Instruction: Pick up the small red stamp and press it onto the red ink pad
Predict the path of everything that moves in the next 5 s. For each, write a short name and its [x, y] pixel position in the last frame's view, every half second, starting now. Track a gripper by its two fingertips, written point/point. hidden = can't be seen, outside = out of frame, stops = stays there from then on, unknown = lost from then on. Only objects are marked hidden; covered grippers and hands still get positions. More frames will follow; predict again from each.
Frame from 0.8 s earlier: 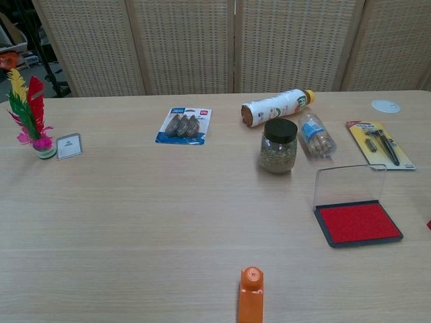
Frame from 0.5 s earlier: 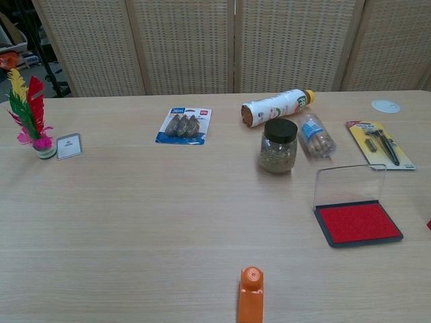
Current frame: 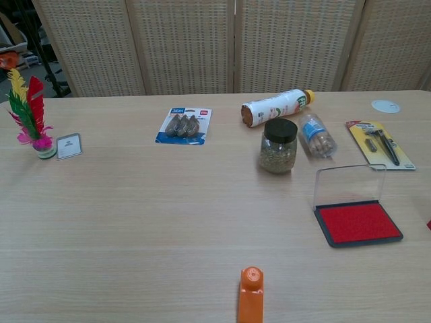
small red and white stamp: [430, 225] [430, 225] [430, 225] [430, 225] [430, 225] [430, 224] [429, 217] [404, 201] [371, 194] [359, 198] [366, 206]
right gripper: outside outside outside outside outside outside outside [395, 179]/[405, 186] [377, 180]/[387, 188] [362, 185]/[372, 192] [369, 193]/[378, 200]

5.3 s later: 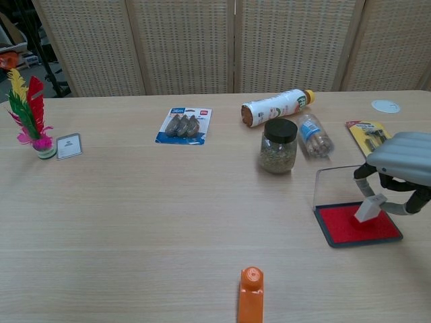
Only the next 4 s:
small red and white stamp: [368, 211] [370, 213] [372, 214] [376, 203] [400, 185] [427, 192] [427, 207] [426, 211] [426, 213]
right gripper: [372, 198]/[381, 206] [374, 203]/[383, 211] [372, 205]/[381, 214] [377, 192]/[386, 201] [404, 169]/[410, 178] [430, 172]/[430, 181] [430, 188]/[430, 197] [430, 192]/[430, 202] [430, 194]/[430, 204]

